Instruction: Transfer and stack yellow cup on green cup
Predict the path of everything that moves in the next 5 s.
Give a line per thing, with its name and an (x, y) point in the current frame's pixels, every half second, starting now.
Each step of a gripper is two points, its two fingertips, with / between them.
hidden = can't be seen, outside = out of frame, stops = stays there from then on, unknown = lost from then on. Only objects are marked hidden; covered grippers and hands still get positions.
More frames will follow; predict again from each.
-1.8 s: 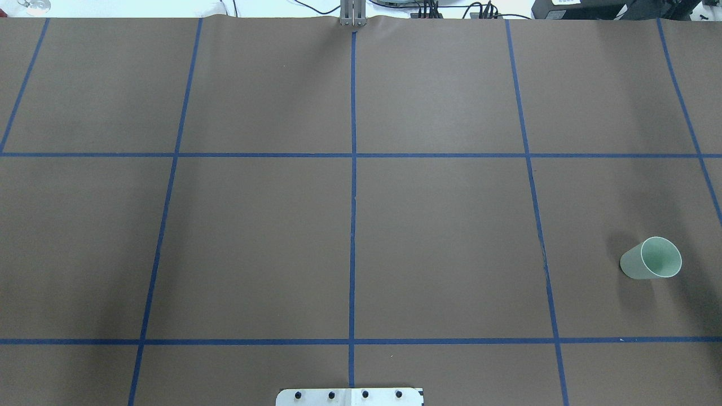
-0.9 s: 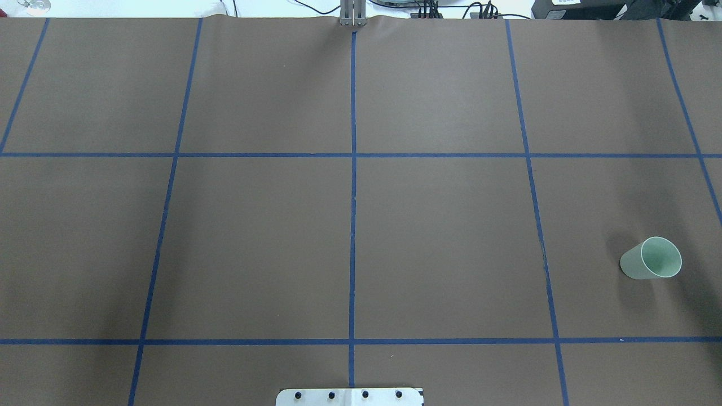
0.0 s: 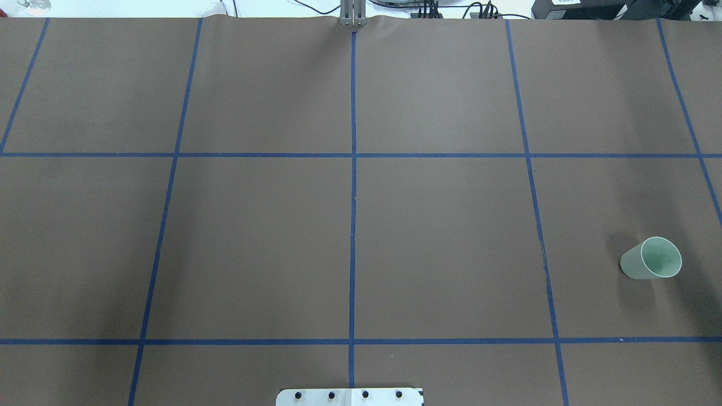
robot's right gripper: outside outside outside outside outside (701, 180)/outside (682, 183)/(721, 180) (668, 183)/(707, 181) (658, 186)/(697, 184) (651, 184)/(691, 183) (649, 184)/(688, 183)

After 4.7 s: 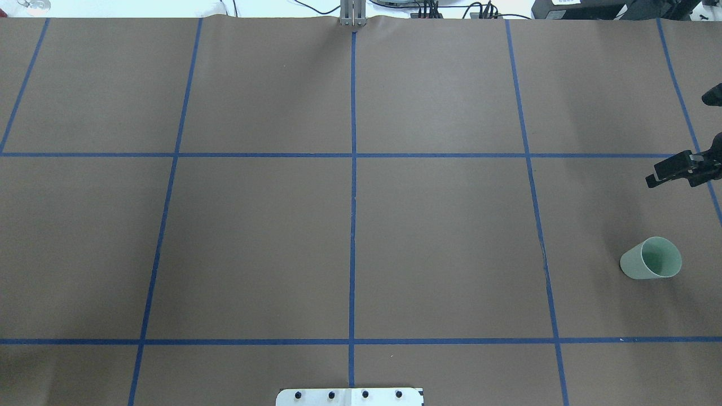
robot's right gripper: (650, 183)/(689, 182) (648, 184)/(688, 184) (646, 185)/(686, 185) (645, 186)/(685, 186) (644, 186)/(683, 187) (638, 185)/(677, 186) (628, 179)/(668, 181) (610, 169)/(649, 173) (605, 165)/(644, 168) stops

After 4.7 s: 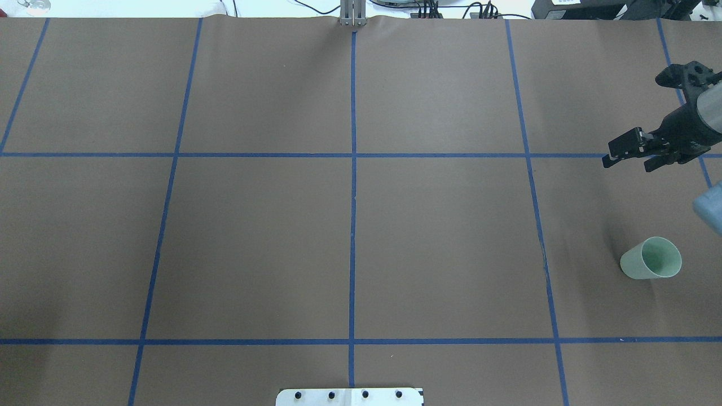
yellow cup: hidden hidden hidden hidden (199, 125) (288, 120) (351, 123) (404, 131) (394, 156) (381, 174) (382, 185)
robot's left gripper: outside outside outside (52, 153)/(88, 150) (196, 134)/(225, 141) (288, 126)/(313, 138) (346, 127)/(370, 144) (397, 134)/(417, 157) (387, 163)/(402, 189) (382, 174)/(397, 199) (385, 192)/(398, 218)
robot's right gripper: (605, 164)/(644, 168) (605, 164)/(644, 168) (604, 163)/(644, 169) (599, 156)/(639, 164) (566, 121)/(606, 131) (529, 109)/(570, 122) (479, 118)/(522, 135) (445, 128)/(488, 146) (437, 133)/(481, 151) (426, 149)/(470, 164) (414, 159)/(458, 171)

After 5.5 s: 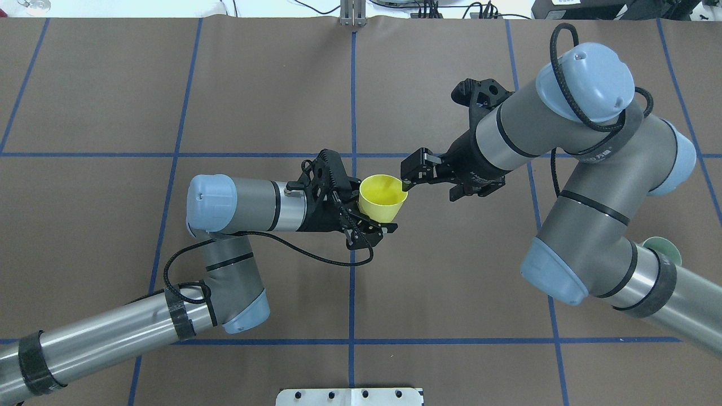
yellow cup: (382, 198) (389, 196) (396, 201) (403, 207) (409, 210) (413, 209) (417, 208) (478, 192) (558, 173) (641, 203) (659, 216)
robot's left gripper: (386, 200)/(397, 227) (393, 197)/(403, 226) (396, 196)/(405, 227) (402, 199)/(410, 231) (409, 211)/(417, 244) (413, 217)/(420, 251) (419, 212)/(428, 246) (414, 203)/(428, 249) (401, 187)/(420, 228) (361, 160)/(388, 192) (326, 143)/(355, 168)
robot's right gripper: (406, 186)/(449, 195) (407, 199)/(450, 208) (412, 208)/(454, 217) (414, 215)/(444, 221) (415, 219)/(439, 224) (422, 224)/(430, 225) (432, 216)/(434, 216) (474, 190)/(476, 191) (573, 181)/(575, 181) (662, 213)/(664, 214) (699, 236)/(701, 237)

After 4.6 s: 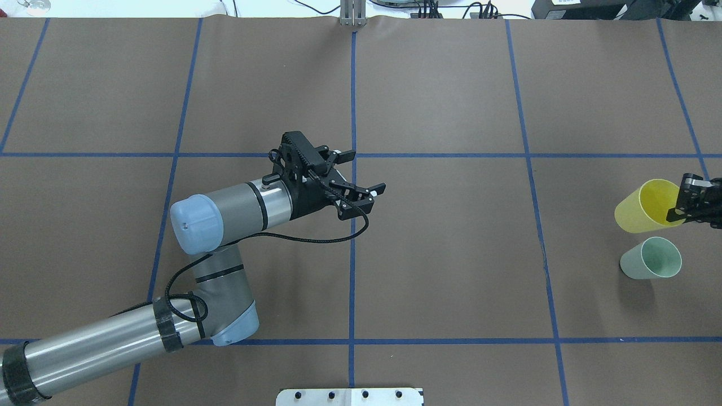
yellow cup: (650, 206) (660, 217) (670, 228) (676, 236) (677, 240) (672, 248) (662, 257) stops
robot's left gripper: (358, 157)/(385, 189) (323, 142)/(353, 166) (318, 142)/(349, 166) (318, 143)/(348, 167) (318, 144)/(348, 167) (318, 144)/(348, 167) (317, 145)/(347, 168) (289, 125)/(321, 143) (218, 87)/(252, 96) (121, 59)/(158, 63) (26, 73)/(63, 86)
robot's right gripper: (668, 216)/(670, 217) (699, 237)/(701, 238) (696, 240)/(698, 241) (697, 246)/(699, 247) (700, 250)/(702, 251) (698, 251)/(701, 252) (681, 246)/(712, 259) (664, 227)/(712, 248) (652, 200)/(697, 219) (670, 172)/(715, 187) (705, 157)/outside

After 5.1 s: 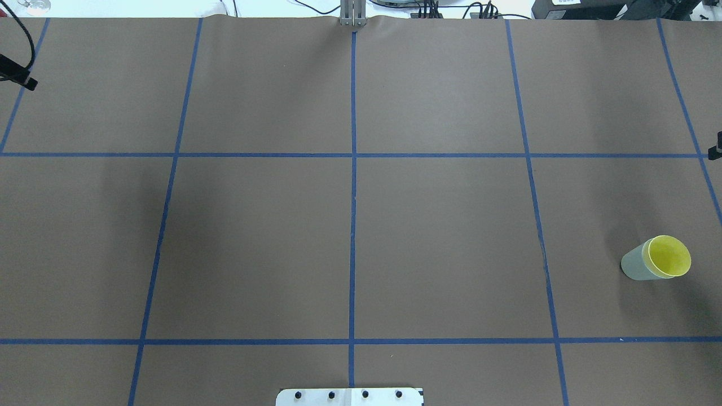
robot's left gripper: (2, 78)/(39, 91) outside outside outside outside outside outside outside outside outside outside
robot's right gripper: (713, 156)/outside outside outside outside outside outside outside outside outside outside outside

